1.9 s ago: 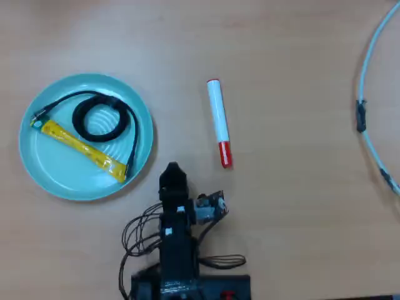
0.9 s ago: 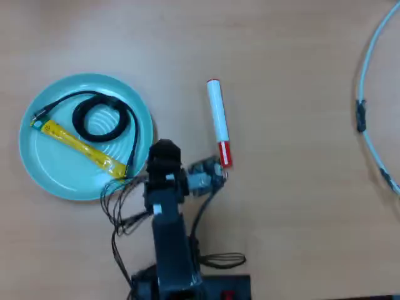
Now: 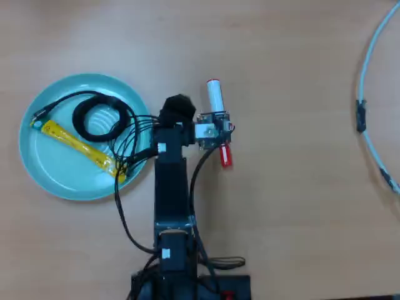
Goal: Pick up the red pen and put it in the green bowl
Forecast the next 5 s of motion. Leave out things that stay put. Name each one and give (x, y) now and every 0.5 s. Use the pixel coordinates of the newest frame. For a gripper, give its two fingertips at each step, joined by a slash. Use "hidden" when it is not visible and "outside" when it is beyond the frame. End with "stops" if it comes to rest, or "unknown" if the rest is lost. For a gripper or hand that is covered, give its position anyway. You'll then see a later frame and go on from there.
white marker pen with red cap: (220, 123) (220, 123) (220, 123) (220, 123) (220, 123) (220, 123) (220, 123) (212, 124) (206, 122) (200, 120) (190, 110)
gripper: (181, 98)/(171, 121) (209, 104)/(188, 125) (220, 110)/(192, 119) (227, 121)/(199, 126) (226, 130)/(200, 135) (226, 129)/(200, 133) (226, 129)/(200, 133) (224, 129)/(201, 133) (204, 131)/(202, 131) (201, 131)/(199, 131) (197, 114)/(194, 116)

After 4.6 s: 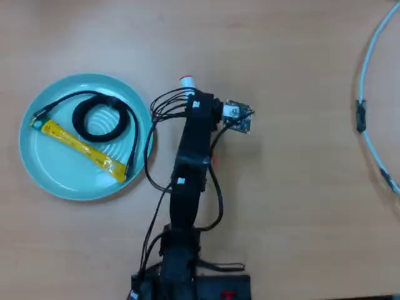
white marker pen with red cap: (199, 120) (188, 108) (167, 105) (129, 125) (103, 130) (82, 132) (69, 140) (65, 146) (67, 144) (67, 123) (66, 105)
gripper: (199, 130)/(197, 130) (195, 111)/(193, 112) (176, 98)/(175, 100) (135, 109)/(135, 112) (104, 119)/(105, 122) (81, 115)/(82, 117) (65, 124)/(66, 126) (61, 130)/(62, 132) (63, 132)/(65, 135) (59, 125)/(65, 135) (63, 129)/(69, 138)

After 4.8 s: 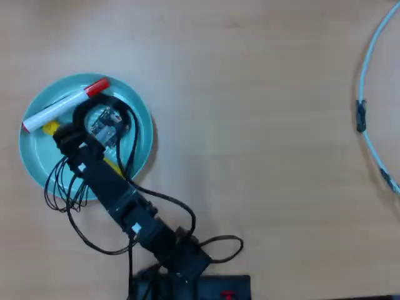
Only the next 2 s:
gripper: (59, 125)/(65, 135) (75, 137)/(81, 147) (126, 142)/(129, 153) (171, 157)/(170, 168) (182, 174)/(180, 184)

